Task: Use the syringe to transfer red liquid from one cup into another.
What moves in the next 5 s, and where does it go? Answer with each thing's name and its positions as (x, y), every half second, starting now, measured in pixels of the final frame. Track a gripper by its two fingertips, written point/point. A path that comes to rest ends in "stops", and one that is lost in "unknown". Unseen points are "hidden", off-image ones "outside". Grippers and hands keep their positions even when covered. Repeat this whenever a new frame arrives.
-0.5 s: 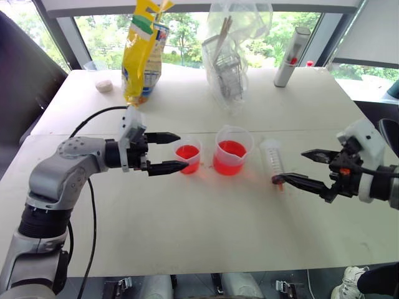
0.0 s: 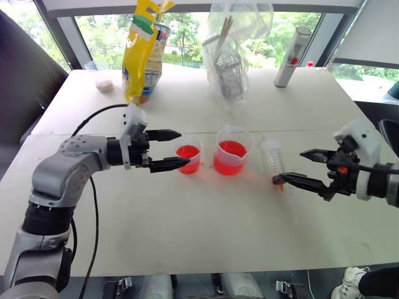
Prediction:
clear plastic syringe: (274, 161) (274, 161) (274, 161) (278, 162) (290, 106) (262, 97) (245, 117) (237, 127) (236, 130) (238, 127) (238, 125)
left gripper: (182, 135)/(191, 161) (185, 136)/(195, 162) (188, 137)/(199, 164) (187, 136)/(199, 162) (187, 118)/(198, 144) (196, 94)/(205, 121) (217, 84)/(226, 110) (238, 89)/(249, 112) (246, 96)/(249, 105) (248, 93)/(250, 98) (247, 88)/(250, 93)
right gripper: (299, 154)/(278, 176) (284, 154)/(270, 167) (269, 153)/(262, 159) (270, 152)/(265, 160) (282, 102)/(276, 105) (268, 91)/(248, 94) (254, 111)/(232, 115) (246, 121)/(225, 126) (244, 123)/(224, 128) stops

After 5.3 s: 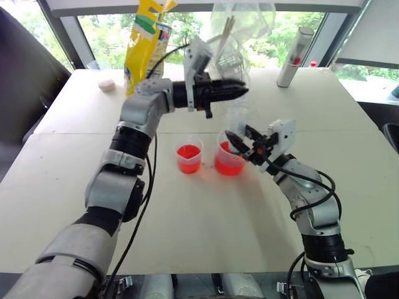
clear plastic syringe: (236, 123) (234, 114) (210, 101) (184, 104) (185, 116) (186, 116) (184, 118) (183, 118) (186, 107) (230, 67) (270, 126)
left gripper: (246, 84)/(249, 90) (210, 65)/(219, 80) (172, 55)/(186, 76) (160, 50)/(174, 72) (176, 54)/(184, 69) (187, 73)/(189, 78) (184, 78)/(186, 83) (183, 78)/(186, 83) (178, 74)/(189, 93) (170, 99)/(182, 123) (177, 113)/(187, 139)
right gripper: (244, 125)/(225, 131) (242, 114)/(222, 121) (219, 101)/(198, 110) (192, 103)/(172, 114) (192, 114)/(174, 124) (193, 114)/(175, 124) (189, 113)/(172, 124) (188, 111)/(170, 122) (193, 99)/(174, 110) (238, 59)/(218, 66) (267, 119)/(257, 124)

